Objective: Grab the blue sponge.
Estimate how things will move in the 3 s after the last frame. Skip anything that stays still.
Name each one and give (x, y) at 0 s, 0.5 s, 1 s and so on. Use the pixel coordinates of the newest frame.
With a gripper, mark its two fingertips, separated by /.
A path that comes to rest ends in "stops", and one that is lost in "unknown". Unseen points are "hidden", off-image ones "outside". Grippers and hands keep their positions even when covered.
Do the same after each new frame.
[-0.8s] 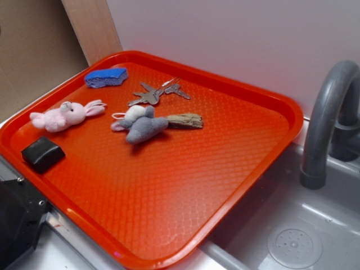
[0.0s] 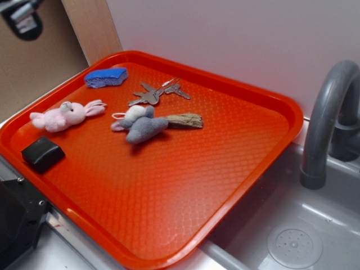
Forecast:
blue sponge: (106, 78) (106, 78) (106, 78) (106, 78) (101, 70) (95, 61) (91, 56)
robot's right gripper: (15, 11)/(33, 28) outside/(73, 5) (90, 6)/(92, 31) (101, 40)/(98, 64) (108, 66)/(103, 88) (108, 75)/(106, 89) (102, 44)/(106, 61)

